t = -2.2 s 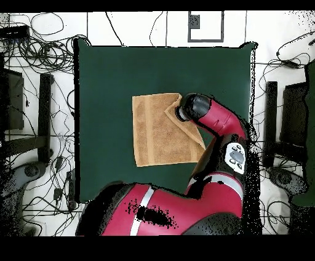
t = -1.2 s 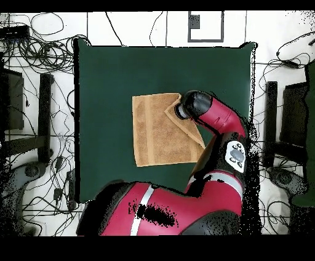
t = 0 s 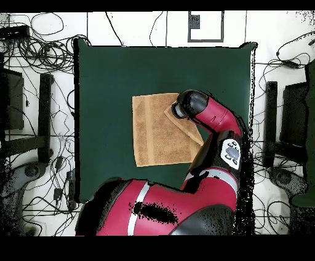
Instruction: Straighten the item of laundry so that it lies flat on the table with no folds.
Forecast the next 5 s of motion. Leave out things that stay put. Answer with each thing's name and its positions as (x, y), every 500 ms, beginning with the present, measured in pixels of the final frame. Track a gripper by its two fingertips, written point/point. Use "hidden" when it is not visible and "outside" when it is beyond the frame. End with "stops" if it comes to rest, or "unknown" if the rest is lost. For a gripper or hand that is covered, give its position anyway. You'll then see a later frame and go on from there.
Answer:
gripper: (187, 105)/(191, 113) (187, 105)/(191, 113) (187, 104)/(191, 112) (193, 99)/(197, 108) (193, 93)/(198, 102) (190, 93)/(195, 103) (189, 96)/(194, 105) (187, 99)/(192, 107) (185, 102)/(189, 110) (179, 102)/(183, 110) (174, 101)/(179, 110)

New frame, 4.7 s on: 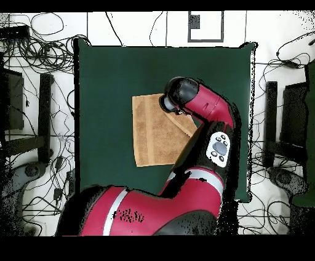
gripper: (175, 101)/(180, 109) (173, 105)/(178, 113) (173, 106)/(178, 114) (173, 105)/(178, 113) (172, 103)/(177, 111) (172, 103)/(177, 110) (172, 103)/(177, 110) (173, 104)/(176, 109) (174, 106)/(174, 106) (177, 105)/(177, 105) (189, 102)/(189, 102)

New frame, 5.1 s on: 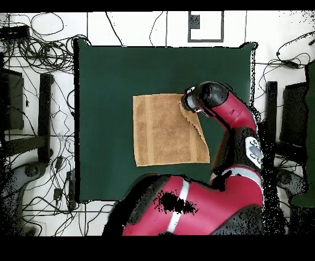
gripper: (191, 102)/(191, 102) (196, 98)/(196, 98) (195, 98)/(195, 98) (196, 97)/(196, 97) (196, 97)/(196, 97) (195, 97)/(195, 97) (191, 88)/(195, 96) stops

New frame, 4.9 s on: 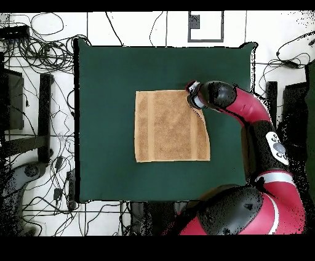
gripper: (189, 89)/(195, 96) (192, 93)/(196, 97) (195, 96)/(195, 96) (195, 96)/(195, 96) (196, 97)/(196, 97) (197, 96)/(197, 96) (196, 96)/(196, 96) (188, 90)/(195, 96) (189, 91)/(196, 97) (193, 92)/(200, 97) (201, 94)/(208, 100)

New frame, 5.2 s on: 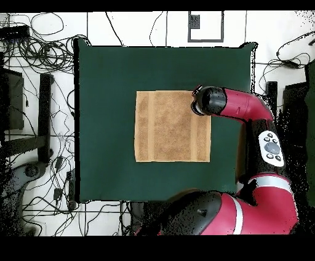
gripper: (203, 93)/(210, 99) (202, 95)/(210, 101) (204, 97)/(212, 103) (210, 99)/(218, 106) (215, 100)/(222, 107) (210, 100)/(217, 107) (208, 102)/(215, 109) (209, 102)/(217, 108) (211, 99)/(219, 105) (212, 101)/(219, 106) (209, 102)/(216, 108)

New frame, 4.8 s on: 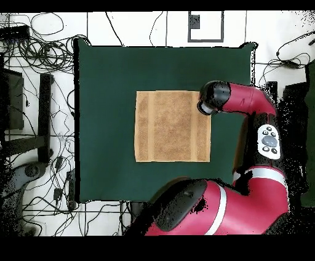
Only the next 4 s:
gripper: (210, 101)/(217, 107) (210, 101)/(217, 107) (209, 100)/(217, 106) (213, 95)/(220, 102) (221, 87)/(229, 95) (220, 92)/(228, 100) (212, 103)/(219, 110) (209, 111)/(216, 118) (209, 114)/(216, 121)

